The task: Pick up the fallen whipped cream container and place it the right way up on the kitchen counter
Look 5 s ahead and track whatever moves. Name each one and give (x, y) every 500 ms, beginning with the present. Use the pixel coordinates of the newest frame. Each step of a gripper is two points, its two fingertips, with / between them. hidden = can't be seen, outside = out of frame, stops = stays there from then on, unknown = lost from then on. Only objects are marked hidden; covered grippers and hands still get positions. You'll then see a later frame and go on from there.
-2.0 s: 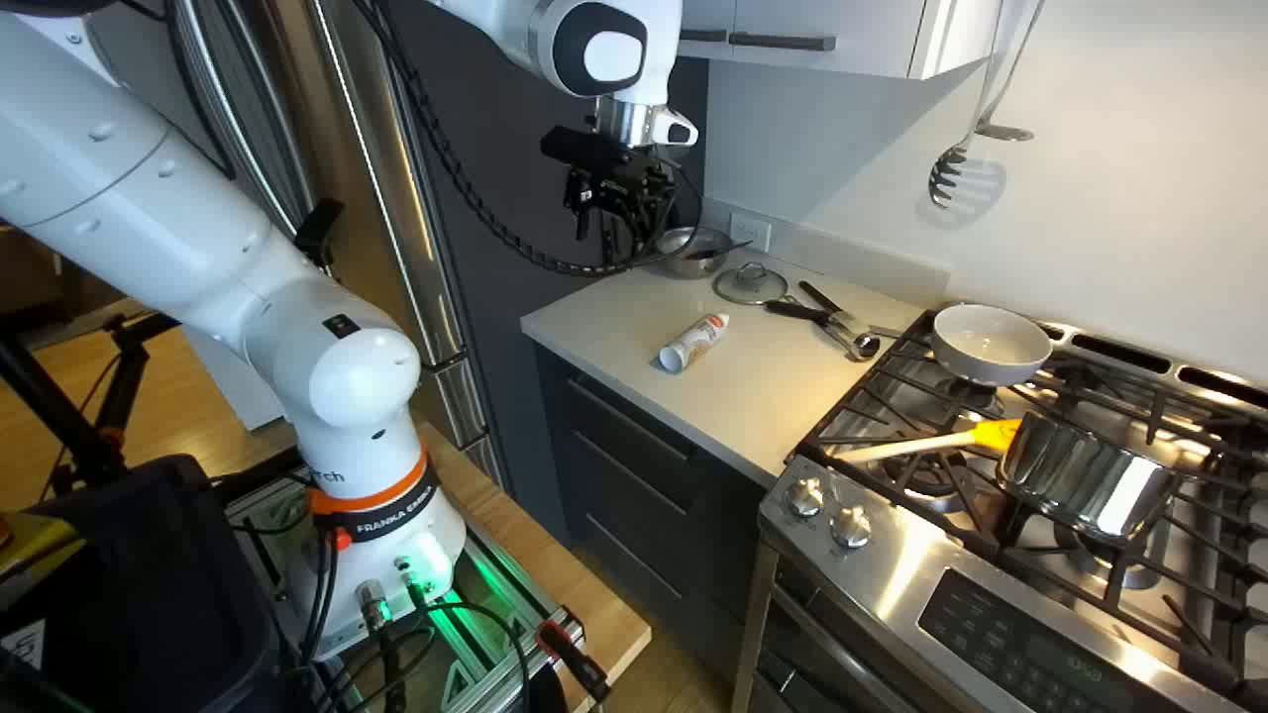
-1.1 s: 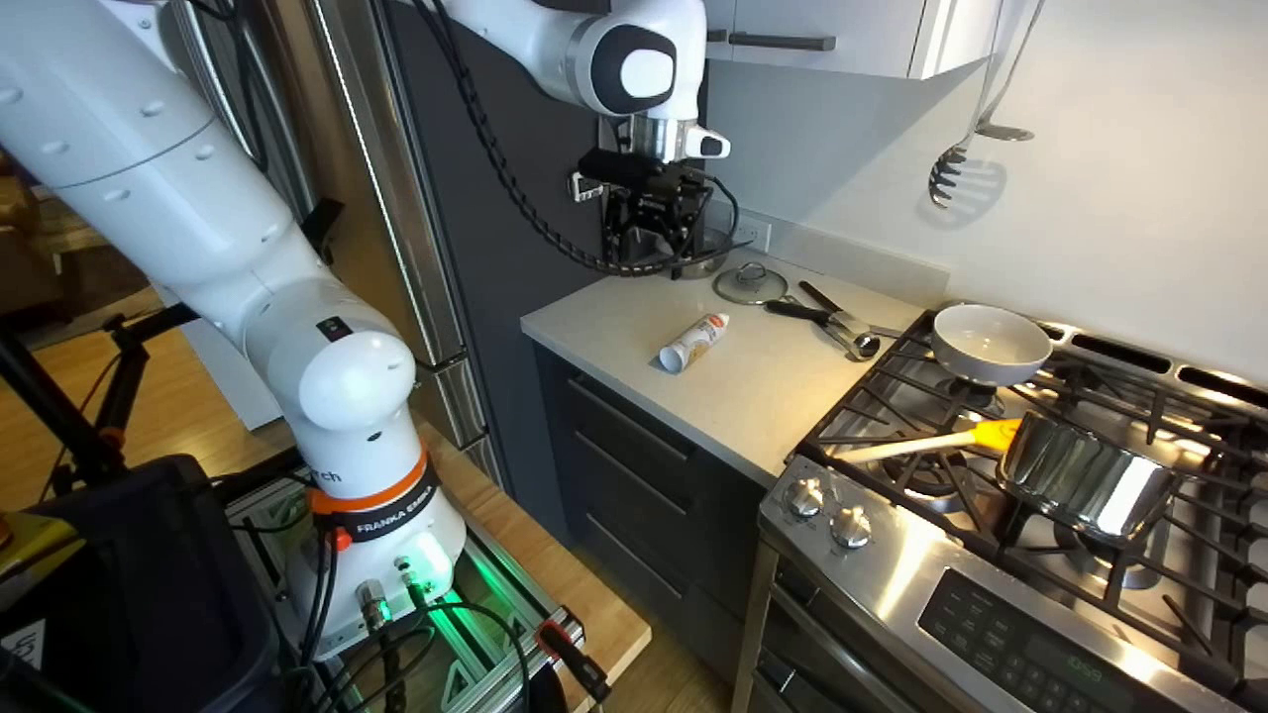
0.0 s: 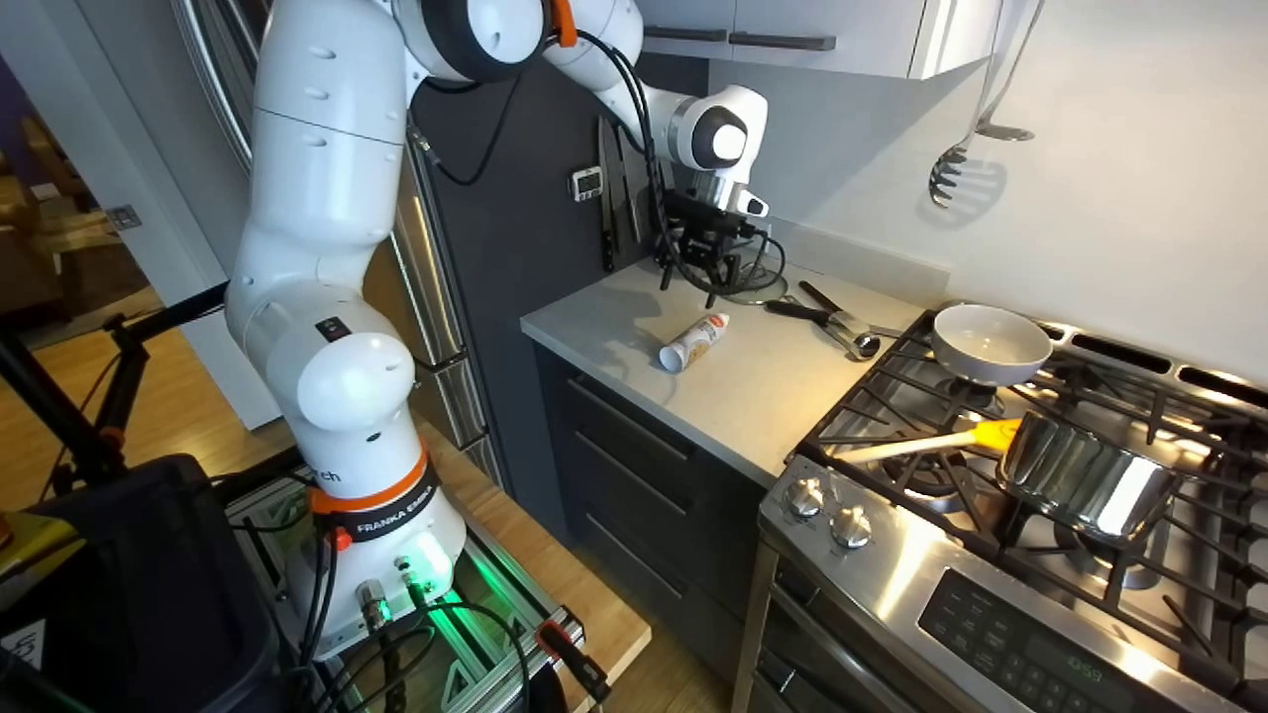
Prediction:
white whipped cream can: (693, 343) (693, 343) (693, 343) (693, 343) (693, 343) (690, 343) (693, 344) (695, 345) (695, 345) (701, 341) (719, 319)
gripper: (710, 308)/(667, 292) (713, 313)/(672, 296) (725, 326)/(685, 311) (730, 325)/(691, 310) (726, 331)/(689, 316) (718, 339)/(689, 327) (728, 338)/(692, 324) (727, 332)/(701, 322) (729, 340)/(694, 328) (727, 339)/(702, 330) (746, 310)/(721, 303)

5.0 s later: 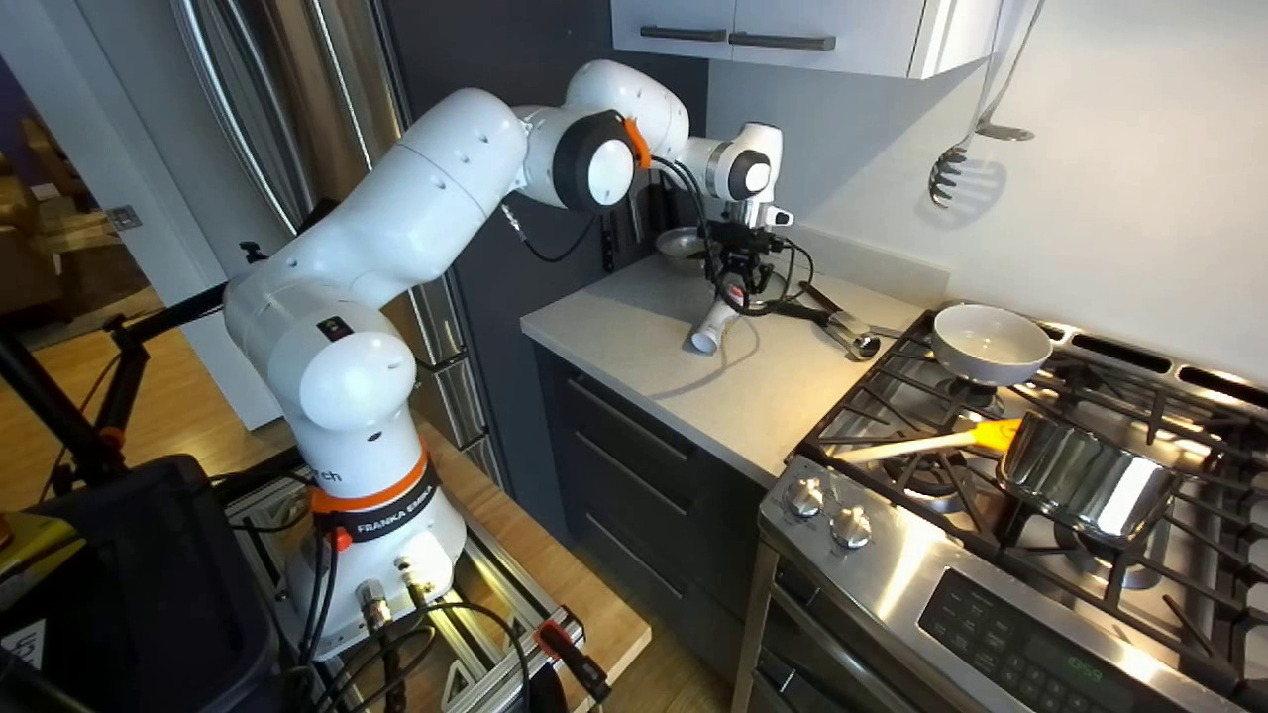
gripper: (746, 310)/(721, 303) (753, 288)/(728, 282) (748, 277)/(725, 269) (754, 289)/(734, 280) (760, 287)/(742, 277) (756, 290)/(739, 279) (753, 299)/(738, 287) (747, 302)/(731, 289) (748, 303)/(724, 285) (751, 284)/(725, 264) (762, 282)/(736, 261)

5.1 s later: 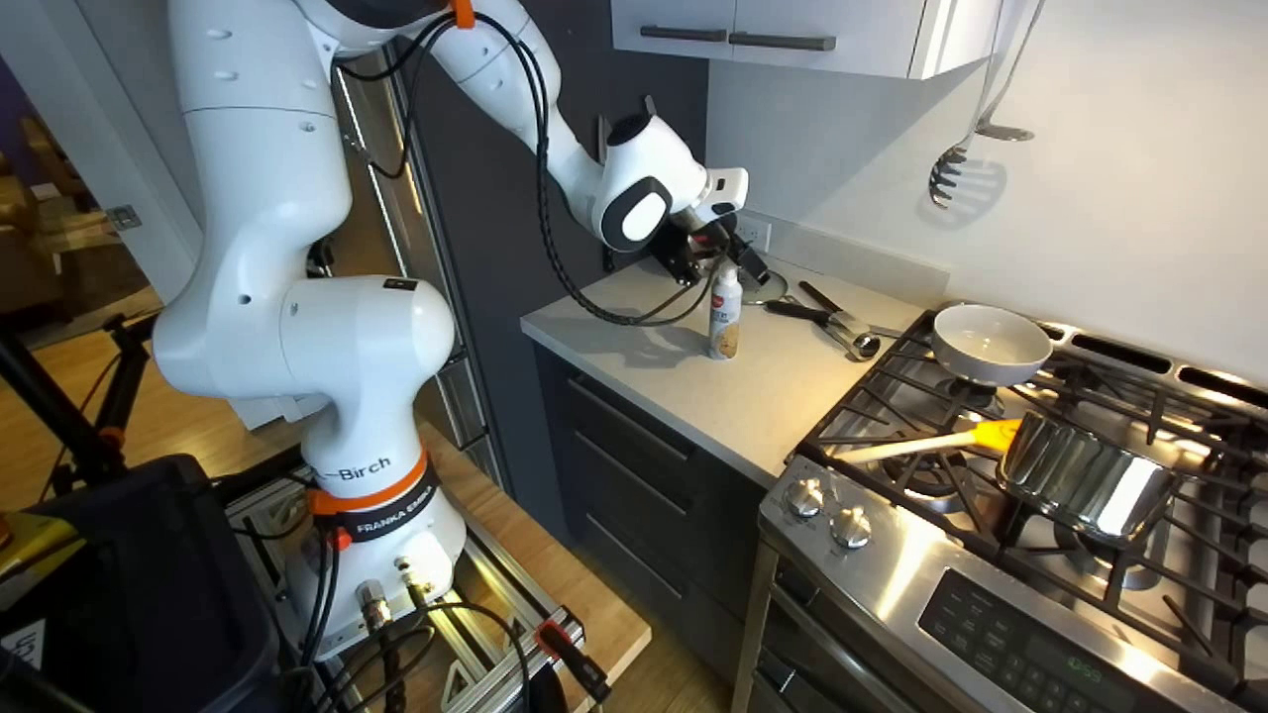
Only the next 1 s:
gripper: (764, 281)/(738, 260) (766, 254)/(738, 235) (751, 241)/(723, 223)

